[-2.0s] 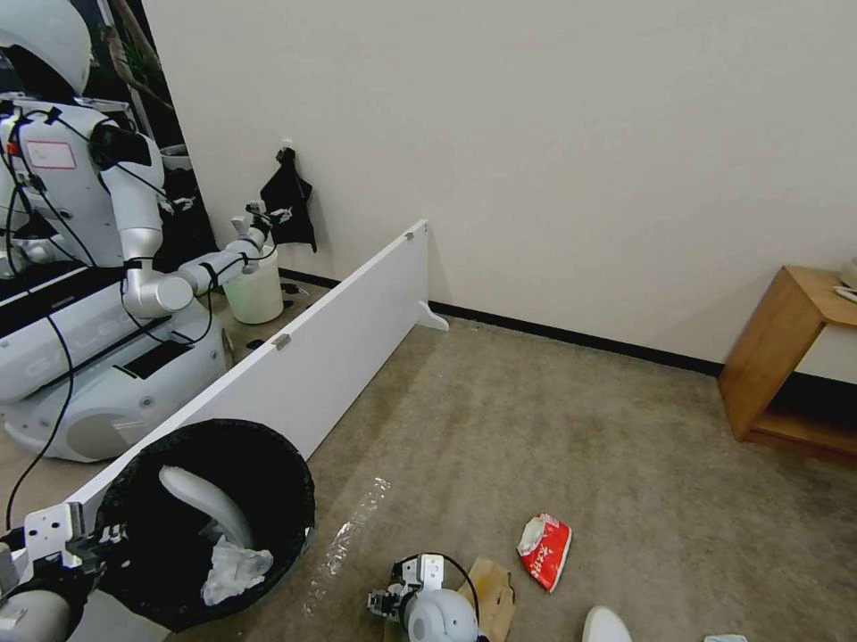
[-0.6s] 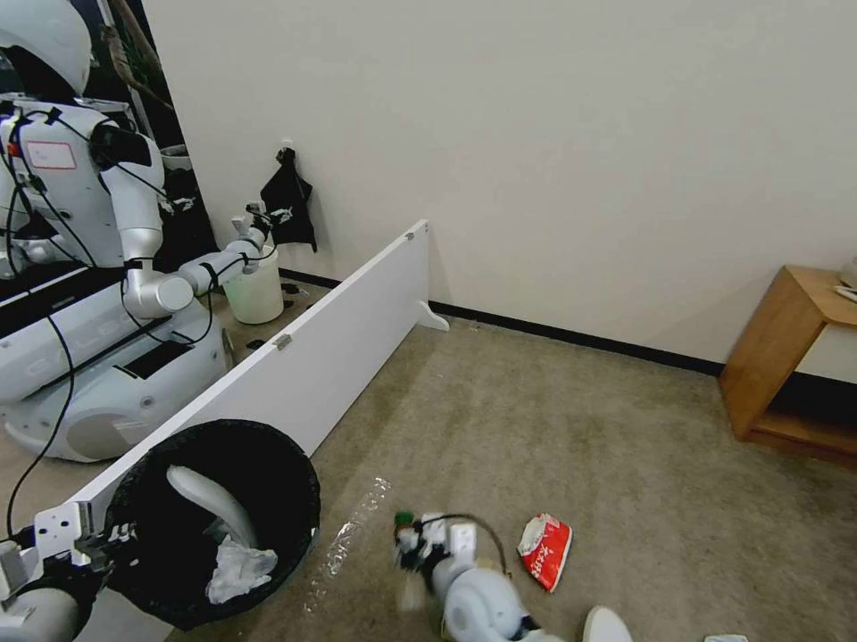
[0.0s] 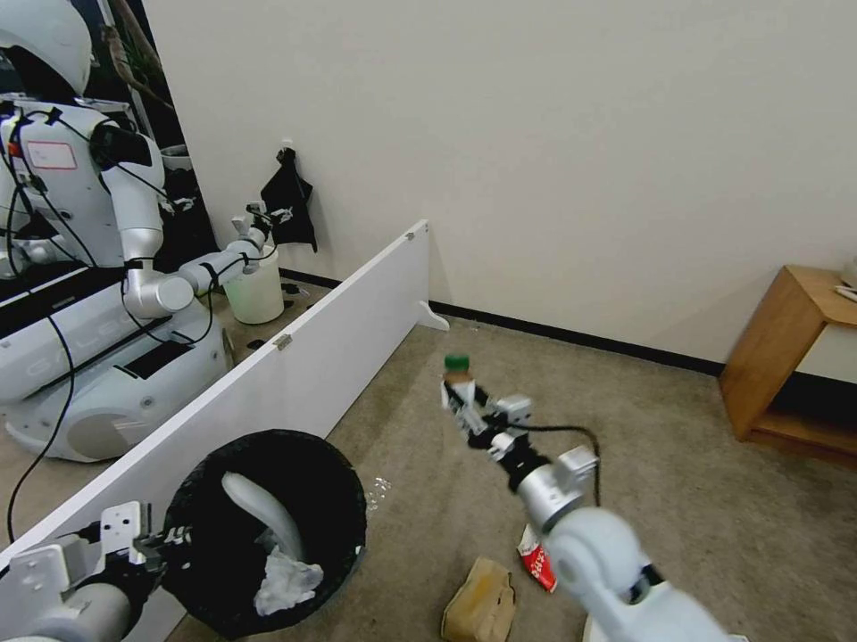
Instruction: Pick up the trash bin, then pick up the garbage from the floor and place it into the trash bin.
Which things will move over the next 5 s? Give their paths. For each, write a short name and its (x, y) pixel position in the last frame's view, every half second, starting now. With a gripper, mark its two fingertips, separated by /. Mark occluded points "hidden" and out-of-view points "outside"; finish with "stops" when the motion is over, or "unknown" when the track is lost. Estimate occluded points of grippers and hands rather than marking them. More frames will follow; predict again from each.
black-lined trash bin: (264, 532) (286, 534) stops
plastic bottle with green cap: (458, 405) (405, 347) (322, 366) (299, 419) (304, 471) (310, 522) (317, 533) stops
white slipper: (611, 639) (611, 639) (611, 639) (611, 639) hidden hidden hidden (607, 638) (584, 636) (560, 634) (548, 633)
brown paper bag: (479, 605) (479, 605) (479, 605) (479, 605) (479, 605) (479, 605) (479, 605) (476, 605) (455, 603) (435, 602) (425, 601)
robot's left gripper: (188, 521)/(190, 521) (214, 520)/(216, 520) (210, 521)/(212, 521) (212, 524)/(214, 523) (210, 526)/(212, 525) (208, 524)/(210, 524) stops
robot's right gripper: (464, 386)/(448, 391) (427, 306)/(411, 316) (317, 331)/(300, 347) (291, 398)/(274, 415) (297, 439)/(276, 464) (317, 439)/(272, 496) (327, 362)/(278, 411) (557, 378)/(509, 396) (665, 424)/(601, 429) (687, 438)/(618, 442) (694, 447)/(624, 446)

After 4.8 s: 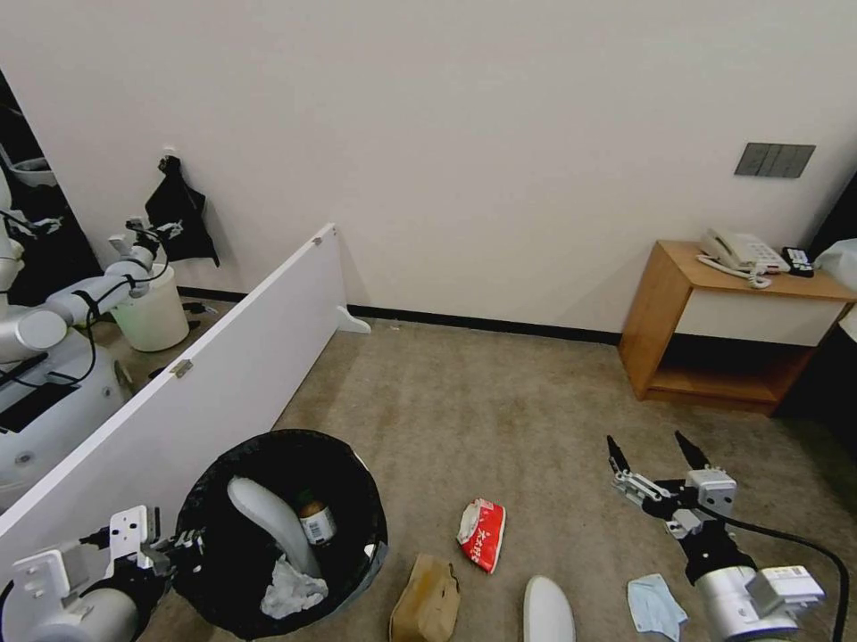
white slipper: (549, 633) (548, 633) (548, 633) (545, 626) (536, 606) (530, 591) stops
brown paper bag: (426, 602) (423, 601) (423, 601) (423, 594) (422, 567) (420, 552) stops
robot's right gripper: (674, 438)/(608, 442) (698, 460)/(628, 462) (690, 467)/(622, 468) (683, 471)/(616, 471) (680, 470)/(614, 470) (660, 479)/(596, 482) (570, 511)/(515, 516) (522, 551)/(468, 555) (532, 577)/(478, 580) (528, 581)/(476, 584) (536, 579)/(485, 581)

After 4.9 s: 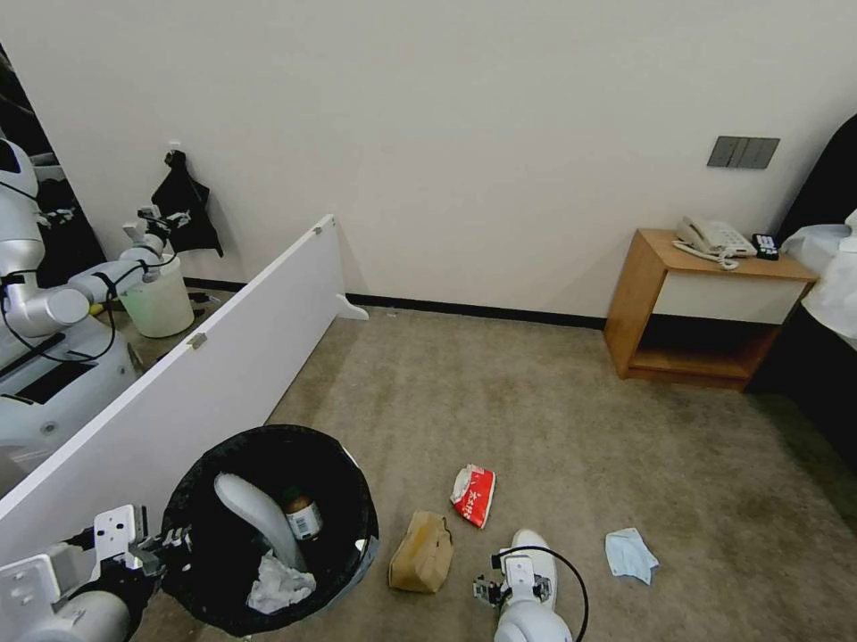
white slipper: (530, 591) (530, 591) (530, 591) (530, 591) (530, 591) (530, 591) (531, 591) (536, 591) (550, 593) (562, 588) (568, 556)
robot's right gripper: (533, 579)/(483, 580) (547, 583)/(497, 583) (561, 585)/(510, 585) (564, 587)/(513, 587) (552, 579)/(502, 580) (558, 584)/(508, 585) (560, 583)/(510, 584) (564, 586)/(515, 587) (558, 591)/(532, 591) (550, 598)/(550, 598) (565, 586)/(564, 586)

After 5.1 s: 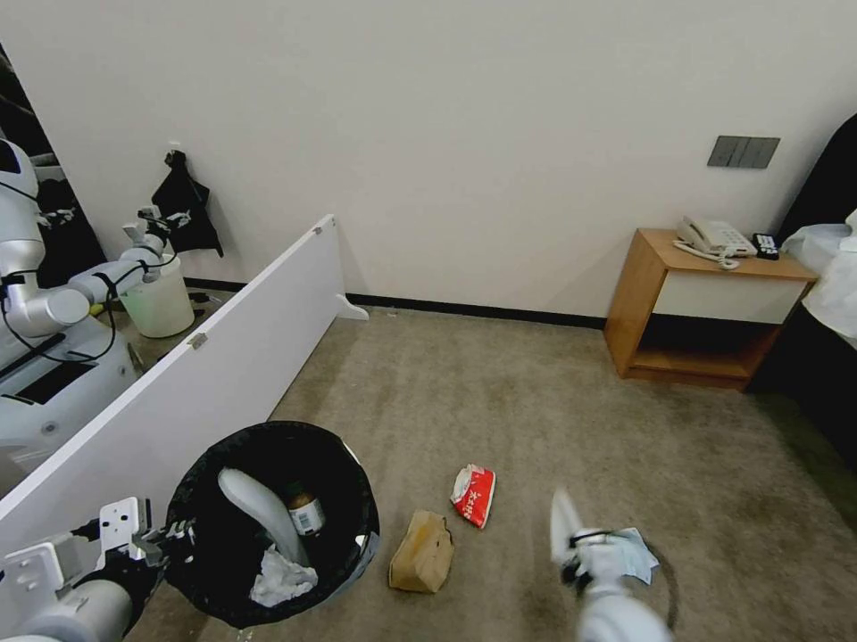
plastic bottle with green cap: (308, 518) (306, 522) (305, 525) (305, 527) (305, 528) (303, 531) (300, 534) (301, 534) (301, 534) hidden hidden
white slipper: (569, 550) (536, 391) (465, 342) (371, 367) (276, 391) (266, 429) (276, 471) (269, 490) (272, 499) (285, 501) (283, 503)
robot's right gripper: (573, 568)/(573, 568) (577, 399)/(577, 399) (457, 302)/(457, 302) (309, 322)/(309, 322) (285, 399)/(285, 399) (295, 464)/(295, 464) (306, 487)/(306, 487) (306, 487)/(294, 500) (307, 472)/(270, 516) (307, 467)/(260, 526) (338, 380)/(288, 431)

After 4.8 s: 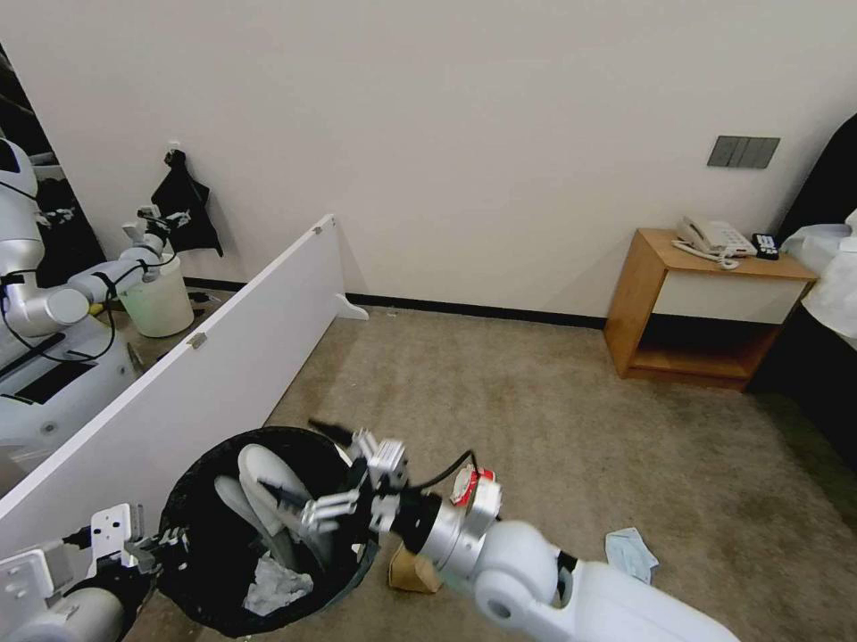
robot's left gripper: (186, 522)/(189, 522) (179, 523)/(182, 522) (176, 522)/(178, 521) stops
robot's right gripper: (312, 433)/(263, 493) (408, 319)/(360, 351) (487, 362)/(438, 368) (474, 417)/(426, 417) (458, 447)/(412, 444) (451, 473)/(405, 469) (447, 535)/(402, 529) (453, 551)/(408, 544) (449, 548)/(406, 539) stops

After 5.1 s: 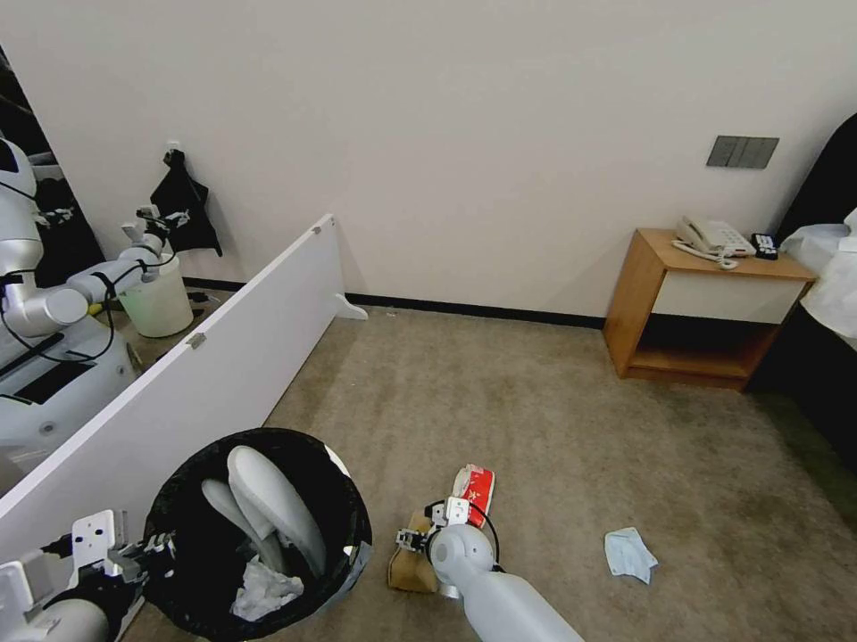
black-lined trash bin: (257, 534) (257, 534) (257, 534) (260, 533) (270, 530) stops
white slipper: (276, 504) (276, 504) (276, 504) (279, 503) (290, 501) stops
brown paper bag: (420, 552) (425, 551) (429, 550) (436, 530) (436, 445) (361, 404) (286, 363) (249, 397) (246, 455) (248, 499) (253, 516)
robot's left gripper: (172, 528)/(174, 527) (172, 528)/(174, 527) (172, 527)/(174, 526) (172, 528)/(174, 527) (189, 516)/(191, 516) stops
robot's right gripper: (445, 548)/(402, 538) (437, 547)/(413, 542) (426, 543)/(425, 543) (432, 533)/(432, 532) (461, 425)/(461, 425) (439, 297)/(439, 297) (306, 321)/(306, 321) (256, 399)/(256, 399) (249, 464)/(249, 465) (253, 501)/(253, 501) (260, 526)/(247, 545)

